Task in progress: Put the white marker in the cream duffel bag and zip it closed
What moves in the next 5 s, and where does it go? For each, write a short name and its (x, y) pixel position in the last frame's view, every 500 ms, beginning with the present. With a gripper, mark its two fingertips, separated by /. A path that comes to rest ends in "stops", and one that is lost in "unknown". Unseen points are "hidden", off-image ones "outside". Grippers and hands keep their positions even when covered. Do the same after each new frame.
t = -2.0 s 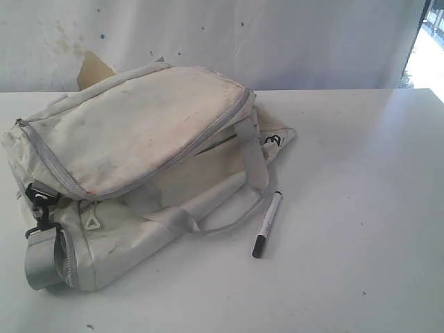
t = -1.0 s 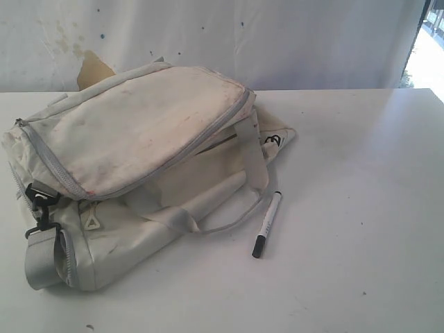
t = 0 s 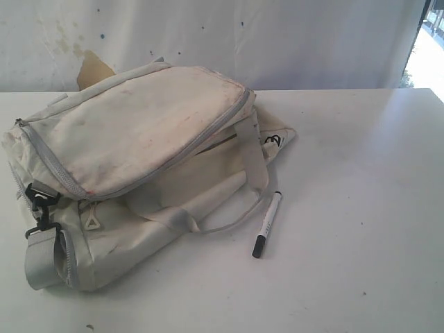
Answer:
cream duffel bag: (135, 166) (135, 166) (135, 166) (135, 166) (135, 166) (135, 166) (135, 166) (141, 162) (156, 150) (167, 148) (175, 151)
robot's left gripper: outside outside outside outside/(25, 115) outside/(39, 99) outside/(37, 107) outside/(50, 135) (31, 171)/(64, 153) (58, 118)/(60, 116) (89, 99)/(91, 98) (78, 125)/(99, 115)
robot's right gripper: outside (387, 116)/(432, 122) (318, 132)/(357, 136) (263, 128)/(298, 133) (247, 140)/(280, 149) (223, 117)/(261, 128) (218, 92)/(253, 102) (225, 105)/(249, 112) (248, 93)/(251, 93) (279, 86)/(282, 87) (276, 97)/(282, 98)

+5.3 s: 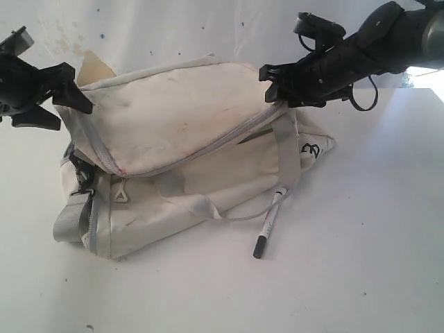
robot's left gripper: (57, 126)/(92, 109) (30, 100)/(61, 69) (48, 88)/(68, 58) (73, 112)/(86, 78) (63, 122)/(73, 90) (59, 118)/(71, 95) (70, 107)/(92, 92) (79, 112)/(88, 107) (83, 103)/(87, 101) (77, 105)/(96, 95) (73, 95)/(93, 86)

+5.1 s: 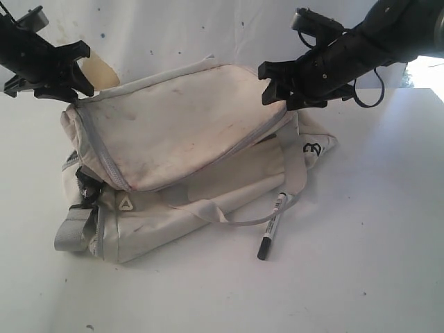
robot's left gripper: (76, 99)/(93, 92) (82, 112)/(89, 110) (84, 118)/(86, 117) (78, 92)/(79, 92) (79, 83)/(79, 83) (89, 75)/(90, 75) (92, 80)/(92, 81) (102, 121)/(102, 122) (100, 99)/(104, 146) (79, 80)/(112, 115) (35, 92)/(82, 84)
robot's right gripper: (265, 99)/(288, 105) (265, 98)/(289, 103) (265, 97)/(289, 103) (265, 105)/(288, 111) (261, 111)/(284, 117) (251, 106)/(273, 116) (249, 107)/(271, 115) (248, 108)/(271, 116) (245, 112)/(268, 118) (244, 106)/(267, 112) (226, 103)/(250, 108)

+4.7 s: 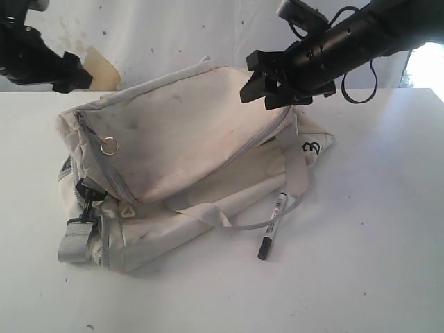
cream duffel bag: (180, 161) (180, 161) (180, 161) (180, 161) (180, 162) (181, 163) (180, 163) (178, 165) (176, 169) stops
robot's left gripper: (45, 70)/(93, 85) (40, 105)/(81, 85) (66, 128)/(98, 99) (81, 118)/(84, 115) (85, 117)/(88, 114) (88, 119)/(90, 116) (87, 121)/(89, 119) (76, 118)/(79, 115) (66, 124)/(69, 122) (60, 126)/(64, 124) (22, 95)/(60, 87)
robot's right gripper: (244, 97)/(268, 103) (205, 111)/(230, 113) (164, 116)/(191, 113) (127, 145)/(153, 132) (107, 138)/(129, 116) (99, 153)/(121, 131) (102, 156)/(103, 155) (120, 176)/(122, 175) (184, 180)/(185, 179) (193, 164)/(194, 163) (195, 162)/(197, 160)

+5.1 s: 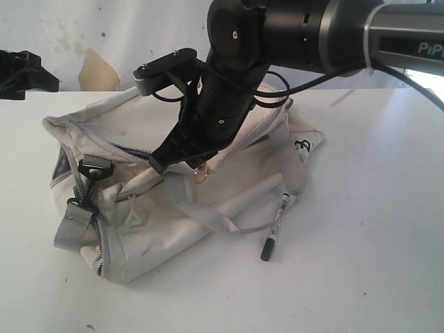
robot's left gripper: (22, 92)/(59, 86) (47, 109)/(70, 122) (96, 138)/(99, 169) (125, 140)/(127, 176) (131, 136)/(135, 172) (140, 149)/(144, 172) (136, 156)/(137, 158) (131, 156)/(132, 157) (120, 166)/(120, 167) (118, 166)/(119, 168) (116, 165)/(117, 167)
robot's right gripper: (195, 161)/(196, 160) (194, 160)/(195, 158) (194, 160)/(195, 158) (193, 159)/(195, 158) (192, 160)/(193, 159) (191, 159)/(193, 158) (197, 155)/(199, 154) (239, 130)/(241, 130) (297, 91)/(299, 90) (306, 83)/(308, 83) (287, 93)/(310, 90)

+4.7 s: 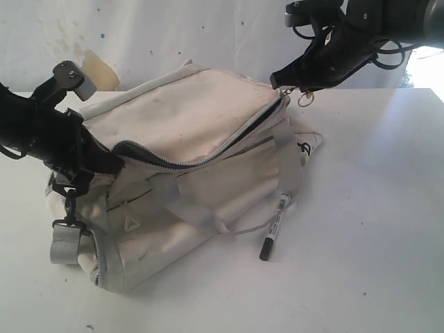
cream duffel bag: (174, 169) (173, 170) (172, 171) (171, 171) (171, 171) (170, 171) (170, 171) (168, 171) (158, 164) (151, 158) (151, 158)
robot's left gripper: (118, 166)/(118, 167) (114, 163)/(119, 171) (106, 151)/(123, 177) (94, 135)/(107, 156) (117, 165)/(122, 204) (122, 177)/(126, 210) (130, 185)/(130, 187) (138, 108)/(140, 109) (70, 60)/(71, 59) stops
robot's right gripper: (305, 86)/(307, 85) (287, 99)/(313, 96) (305, 116)/(322, 115) (329, 137)/(346, 137) (344, 180)/(362, 179) (339, 184)/(357, 183) (337, 178)/(354, 177) (334, 178)/(351, 177) (298, 193)/(327, 194) (251, 231)/(278, 230) (259, 227)/(285, 224)

